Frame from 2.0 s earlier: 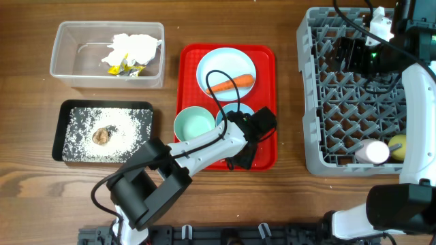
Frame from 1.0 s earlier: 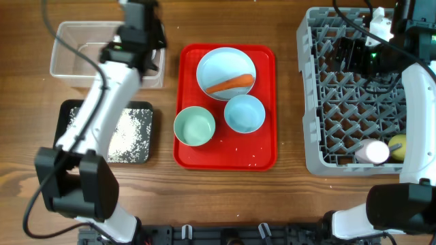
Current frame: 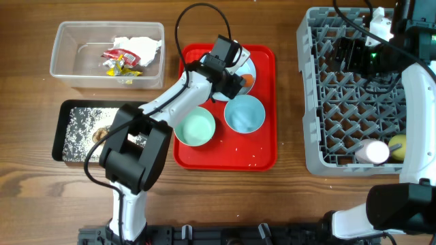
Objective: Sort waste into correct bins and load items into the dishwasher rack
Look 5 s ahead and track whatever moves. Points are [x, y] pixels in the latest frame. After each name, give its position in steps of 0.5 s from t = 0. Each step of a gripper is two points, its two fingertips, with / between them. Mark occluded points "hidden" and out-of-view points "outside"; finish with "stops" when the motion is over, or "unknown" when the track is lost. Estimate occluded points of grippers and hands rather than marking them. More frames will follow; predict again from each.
orange carrot: [231, 84] [229, 84] [226, 84] hidden [91, 119] [103, 139] [105, 143] [103, 141] stops
light blue bowl: [245, 114] [247, 116] [247, 116] [247, 116] [247, 116] [247, 116] [247, 116] [247, 116] [247, 116] [248, 114] [249, 103]
light blue plate: [226, 74] [224, 76] [220, 79] [219, 80] [219, 80] [219, 80] [219, 80] [219, 80] [219, 80] [218, 79] [215, 75]
robot's left gripper: [218, 68]/[237, 84] [225, 84]/[229, 88] [221, 89]/[223, 91] [183, 81]/[187, 82] [86, 136]/[90, 134] [100, 154]/[114, 142] [145, 86]/[169, 81] [209, 91]/[236, 99] [202, 98]/[225, 104] [133, 80]/[161, 77] [129, 81]/[162, 77]
robot's right gripper: [326, 61]/[361, 70] [326, 61]/[360, 70] [326, 60]/[361, 70] [326, 60]/[361, 70] [327, 58]/[361, 67] [327, 58]/[361, 67] [327, 56]/[361, 65] [324, 53]/[357, 62] [257, 67]/[285, 69] [254, 109]/[271, 109] [275, 91]/[275, 91]

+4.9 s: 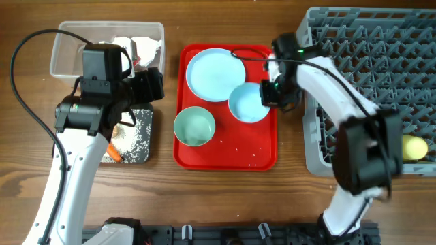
light blue bowl: [249, 103] hidden [354, 24] [353, 22] [351, 18] [349, 18] [347, 18] [347, 19] [347, 18] [347, 28] hidden
robot's left gripper: [130, 81]/[161, 77] [132, 85]/[166, 80] [135, 89]/[169, 84] stops
robot's right gripper: [266, 105]/[267, 105] [348, 44]/[349, 44] [370, 14]/[370, 14] [358, 26]/[364, 23] [329, 38]/[348, 28] [359, 15]/[399, 27] [344, 26]/[373, 45] [347, 17]/[366, 31] [351, 36]/[354, 38] [385, 37]/[385, 38] [363, 44]/[364, 44]

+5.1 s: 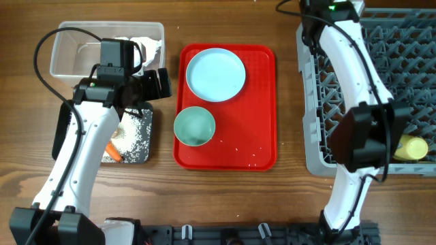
mint green bowl: [194, 126] [194, 126] [194, 126] [194, 126] [194, 126] [189, 128] [255, 110] [321, 92] [357, 87] [345, 100] hidden
robot's right gripper: [359, 48]/[359, 48] [368, 53]/[368, 53] [332, 68]/[342, 68] [310, 65]/[329, 65] [208, 102]/[223, 100] [208, 123]/[208, 123] [350, 97]/[351, 98] [378, 85]/[379, 85] [362, 81]/[362, 81] [350, 85]/[350, 85] [325, 101]/[354, 85]

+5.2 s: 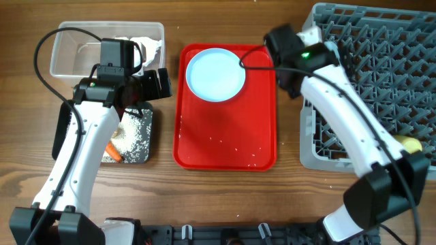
light blue plate: [215, 75] [215, 75] [215, 75] [221, 89] [306, 42] [362, 31] [380, 43] [367, 54] hidden [372, 58] [372, 58]
robot's right gripper: [315, 76]/[350, 62] [227, 82]/[245, 80] [238, 83]/[249, 81] [248, 81]/[248, 81] [324, 27]/[325, 27] outside [421, 36]/[421, 36] [397, 41]/[425, 38] [314, 17]/[371, 2] [289, 36]/[336, 16] [287, 125]/[326, 105]

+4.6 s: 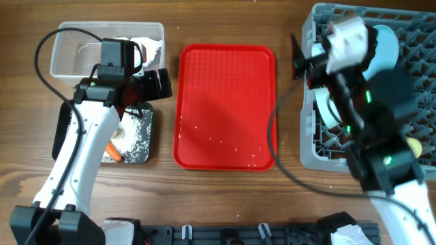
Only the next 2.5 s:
robot's left gripper: [135, 88]/[169, 83] [135, 88]/[169, 83] [135, 88]/[169, 83] [135, 86]/[168, 81] [111, 125]/[145, 122] [108, 132]/[142, 128]
robot's right gripper: [292, 37]/[342, 18] [285, 132]/[323, 112] [301, 128]/[339, 122] stops

